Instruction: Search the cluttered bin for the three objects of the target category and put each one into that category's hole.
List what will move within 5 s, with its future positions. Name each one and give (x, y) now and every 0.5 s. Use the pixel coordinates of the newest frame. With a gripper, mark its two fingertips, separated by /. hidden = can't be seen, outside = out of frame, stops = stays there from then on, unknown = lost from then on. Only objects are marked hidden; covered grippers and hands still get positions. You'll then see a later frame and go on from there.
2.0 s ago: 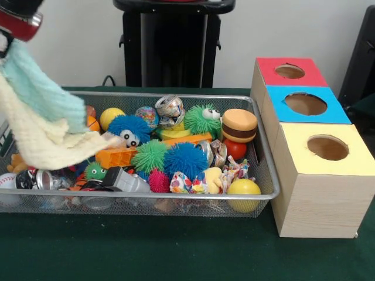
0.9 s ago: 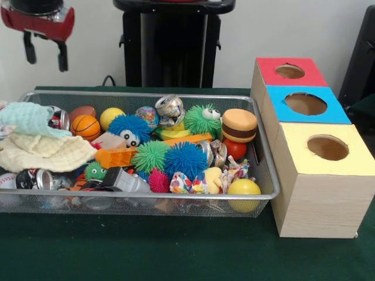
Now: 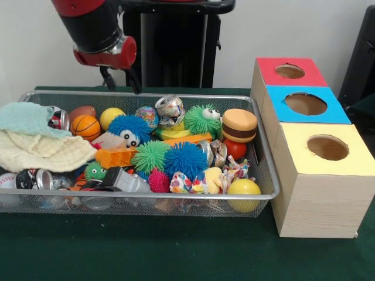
light blue cloth: (28, 120) (28, 120) (27, 121) (27, 122) (28, 123) (28, 125) (28, 125) (28, 125) (26, 124) (22, 123) (18, 122)
pale yellow cloth: (42, 152) (42, 152) (41, 155) (39, 156) (41, 160) (42, 161) (45, 161) (45, 159) (41, 156) (34, 155) (32, 157)
wooden cube: (110, 146) (110, 147) (101, 157) (98, 164) hidden hidden hidden (107, 151) (104, 149) stops
multicolored spiky caterpillar toy: (87, 174) (87, 174) (87, 179) (91, 181) (99, 184) (101, 185) (106, 184) (105, 181) (95, 172) (82, 160) (69, 145)
orange toy brick: (116, 158) (116, 158) (118, 162) (125, 162) (132, 159) (135, 163) (140, 168) (140, 167) (133, 163) stops
small basketball: (86, 128) (86, 128) (83, 133) (82, 135) (80, 134) (80, 135) (82, 136) (82, 136) (79, 135) (72, 132) (65, 128)
gray and black toy: (127, 183) (127, 183) (129, 182) (137, 182) (150, 184) (150, 186) (150, 189) (152, 189) (149, 189) stops
crushed red can: (97, 195) (97, 195) (98, 195) (104, 193) (117, 195) (119, 196) (126, 198) (128, 198) (122, 196) stops
robot gripper: (112, 89)/(138, 94) (104, 138)/(127, 143) (97, 150)/(118, 155) (95, 163)/(115, 166) (103, 182)/(125, 182) (106, 183)/(129, 182) (109, 181)/(130, 184) (107, 175)/(126, 181) (96, 163)/(113, 170) (70, 149)/(89, 158) (44, 136)/(64, 147)

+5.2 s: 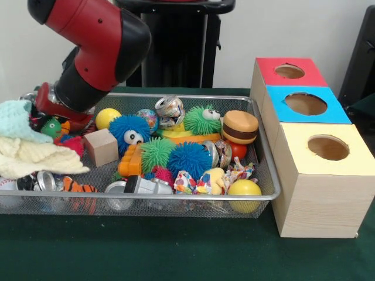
multicolored spiky caterpillar toy: (63, 139) (64, 143) (66, 147) (65, 153) (68, 159) (74, 162) (76, 162) (79, 163) (88, 165) (97, 165) (101, 163)
striped toy tiger: (80, 193) (81, 193) (82, 192) (83, 192) (85, 192) (88, 191) (88, 191) (88, 191) (90, 190) (94, 190) (94, 190)
small basketball: (62, 126) (63, 130) (67, 134) (70, 136) (70, 137) hidden hidden hidden hidden (71, 135) (70, 136)
crushed red can: (120, 196) (120, 196) (120, 196) (120, 196) (120, 196) (121, 197) (121, 197) (121, 197) (123, 197) (127, 197) (128, 197)
crushed clear plastic bottle: (57, 195) (58, 195) (59, 195) (60, 195) (60, 195) (60, 195) (60, 195) (60, 195) (61, 195) (63, 195) (66, 195)
robot gripper: (34, 131)/(54, 143) (32, 138)/(55, 148) (27, 148)/(53, 155) (20, 155)/(46, 159) (26, 157)/(53, 162) (39, 156)/(66, 165) (42, 155)/(70, 164) (45, 154)/(73, 162) (58, 153)/(88, 160) (78, 155)/(109, 160) (89, 152)/(120, 158)

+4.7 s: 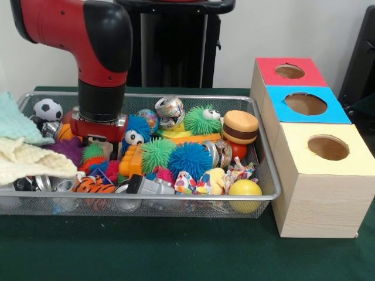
wooden cube: (104, 150) (110, 146) stops
multicolored spiky caterpillar toy: (99, 164) (102, 162) (104, 159) (99, 156) stops
robot gripper: (83, 156)/(113, 161) (94, 150)/(124, 156) (102, 139)/(131, 144) (104, 134)/(134, 138) (85, 147)/(118, 151) (61, 161)/(97, 165) (40, 168)/(76, 172) (40, 175)/(77, 179) (51, 183)/(86, 186) (53, 187)/(88, 189) (52, 192)/(87, 193)

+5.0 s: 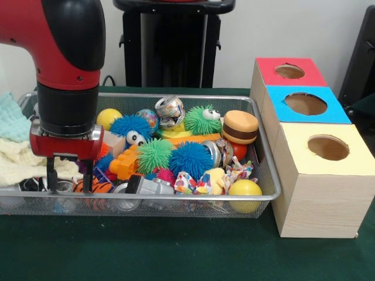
pale yellow cloth: (32, 163) (32, 163) (31, 163) (30, 164) (27, 164) (24, 162) (25, 162) stops
striped toy tiger: (93, 190) (93, 190) (93, 191) (92, 192) (88, 195) (81, 195) stops
crushed clear plastic bottle: (64, 195) (64, 195) (64, 196) (62, 196) (59, 197) (52, 201) stops
robot gripper: (52, 192)/(87, 193) (51, 194)/(85, 195) (48, 194)/(82, 196) (45, 195)/(79, 197) (42, 201)/(74, 204) (29, 204)/(60, 208) (25, 204)/(55, 208) (25, 203)/(53, 208) (24, 202)/(50, 207) (25, 202)/(50, 207) (28, 201)/(51, 205)

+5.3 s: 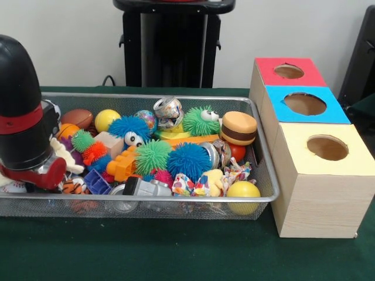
multicolored spiky caterpillar toy: (96, 157) (98, 153) (100, 151) (101, 150) (100, 150) (99, 150) hidden (88, 155) hidden hidden hidden
striped toy tiger: (79, 194) (91, 186) (104, 181) (112, 182) (114, 185) (115, 187) (118, 179) (121, 170) (121, 167) stops
orange toy brick: (122, 164) (124, 163) (127, 159) (129, 158) (129, 158) (131, 158) (141, 157) (145, 156) (141, 157) (139, 158) (138, 159)
gray and black toy: (147, 191) (147, 191) (148, 191) (154, 192) (156, 193) (156, 193) (155, 193) (154, 195) stops
crushed black can: (37, 194) (51, 182) (59, 176) (45, 186) (45, 187) (45, 187) (44, 188) (43, 188) stops
crushed red can: (124, 198) (125, 198) (127, 197) (133, 197) (135, 196) (135, 195) (131, 192) (125, 190) stops
crushed clear plastic bottle: (52, 201) (63, 189) (75, 183) (79, 187) (81, 190) (82, 190) (84, 188) (85, 187) (83, 188) (80, 190) (80, 191)
robot gripper: (30, 200)/(52, 204) (52, 191)/(78, 194) (63, 187)/(93, 192) (74, 191)/(105, 195) (70, 198)/(105, 202) (70, 197)/(105, 201) (77, 186)/(113, 190) (81, 173)/(117, 179) (65, 177)/(99, 186) (52, 190)/(86, 198) (52, 195)/(87, 201)

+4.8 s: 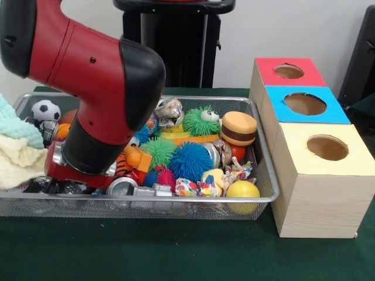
paper sign reading Reset Please: hidden hidden hidden hidden hidden hidden hidden hidden (205, 208) (221, 132) (185, 135)
robot gripper: (48, 196)/(84, 202) (56, 193)/(90, 199) (69, 176)/(100, 183) (67, 169)/(98, 177) (52, 187)/(81, 194) (52, 187)/(82, 194) (54, 174)/(84, 182) (47, 172)/(75, 181) (45, 174)/(71, 183) (45, 174)/(71, 183) outside

